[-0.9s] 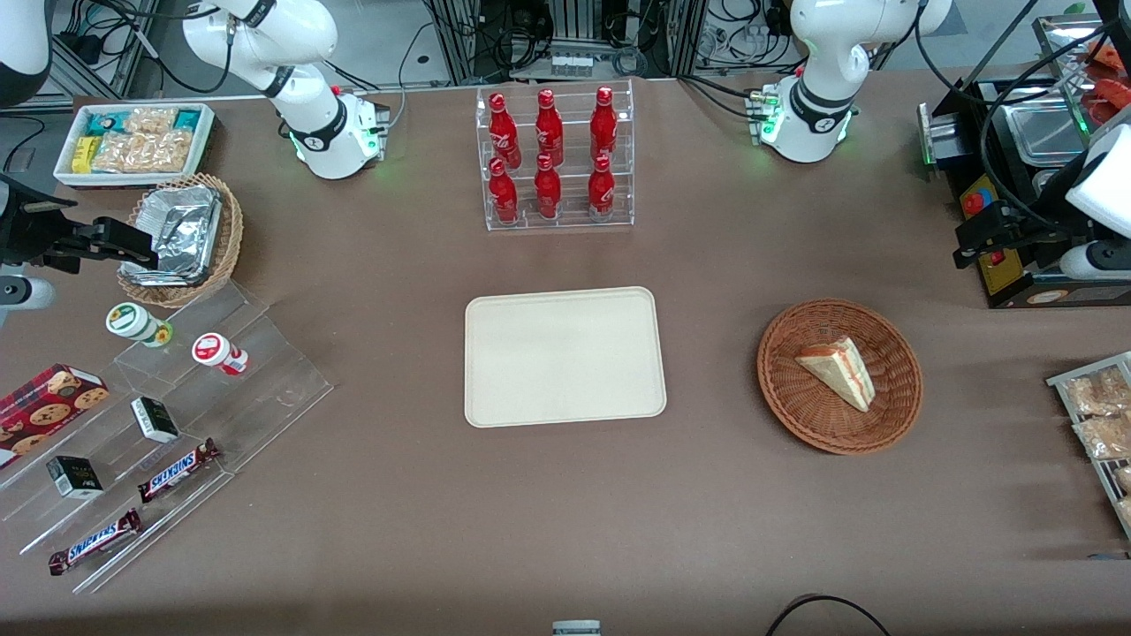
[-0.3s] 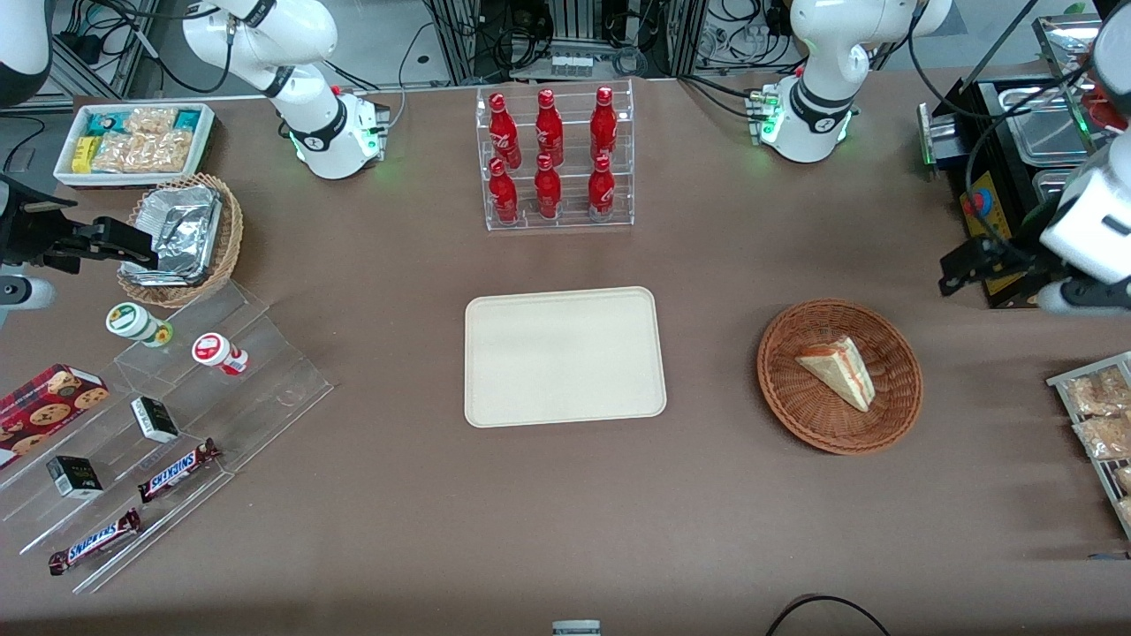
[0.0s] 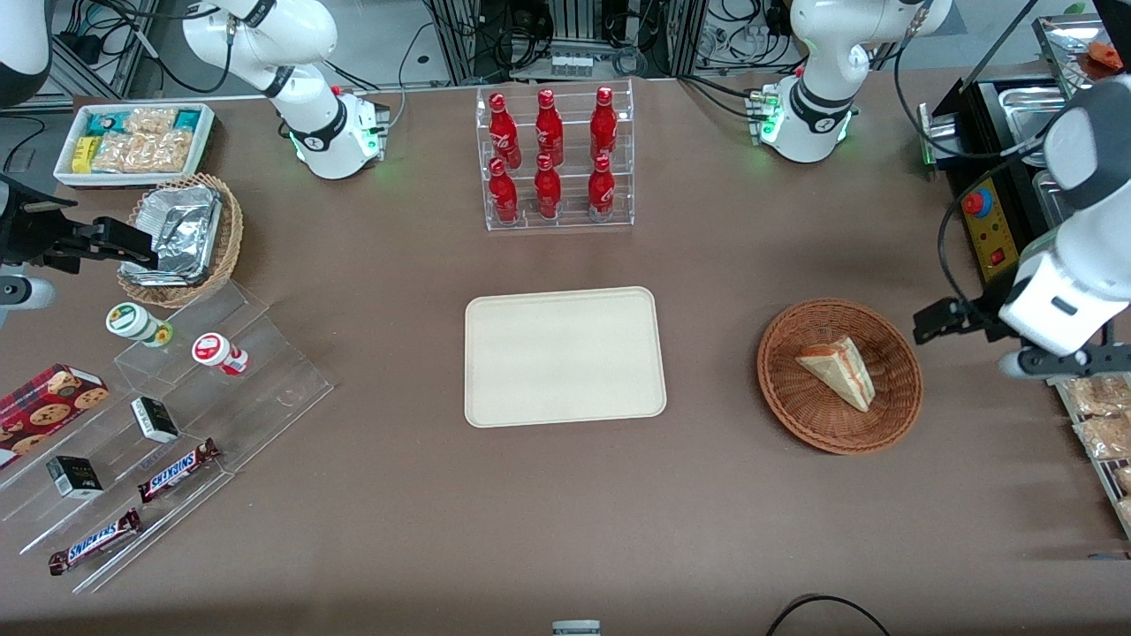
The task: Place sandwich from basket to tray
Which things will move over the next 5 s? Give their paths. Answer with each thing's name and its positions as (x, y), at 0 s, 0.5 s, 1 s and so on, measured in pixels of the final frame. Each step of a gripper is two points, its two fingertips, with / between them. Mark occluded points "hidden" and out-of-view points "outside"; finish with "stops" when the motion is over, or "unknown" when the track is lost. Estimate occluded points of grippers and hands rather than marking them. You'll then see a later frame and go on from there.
triangular sandwich: (841, 371) (841, 371) (841, 371) (841, 371) (841, 371) (842, 373) (786, 378) (708, 382) (630, 386) (599, 382) (581, 374)
gripper: (919, 338)/(985, 334) (853, 371)/(905, 354) (834, 370)/(879, 347) (831, 367)/(870, 340) (822, 367)/(858, 340) (834, 368)/(853, 354) (843, 363)/(854, 356) (732, 367)/(740, 364) (617, 360)/(625, 358) (586, 352)/(594, 351) (578, 347)/(585, 346)

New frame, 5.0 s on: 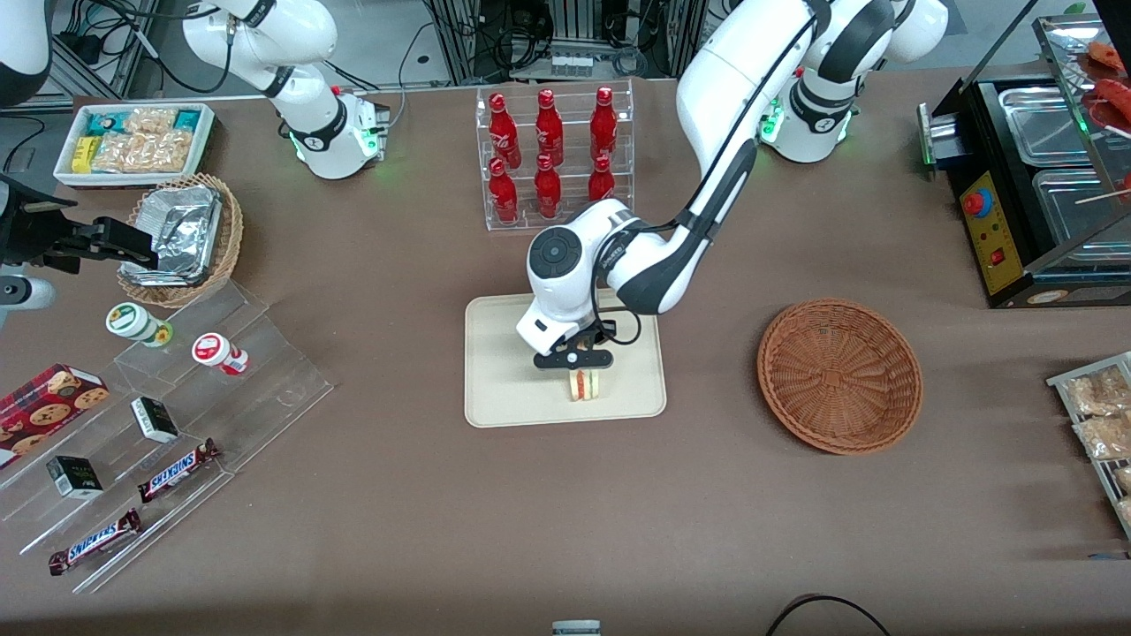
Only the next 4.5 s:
triangular sandwich: (581, 375) (572, 363) (569, 353) stops
gripper: (579, 347)/(586, 347) (567, 337)/(577, 337) (546, 338)/(589, 337) (615, 325)/(673, 308) (769, 326)/(834, 306) (906, 308)/(978, 297) (999, 284)/(1074, 276) (1006, 277)/(1083, 270) (973, 254)/(1050, 252) (983, 221)/(1061, 221)

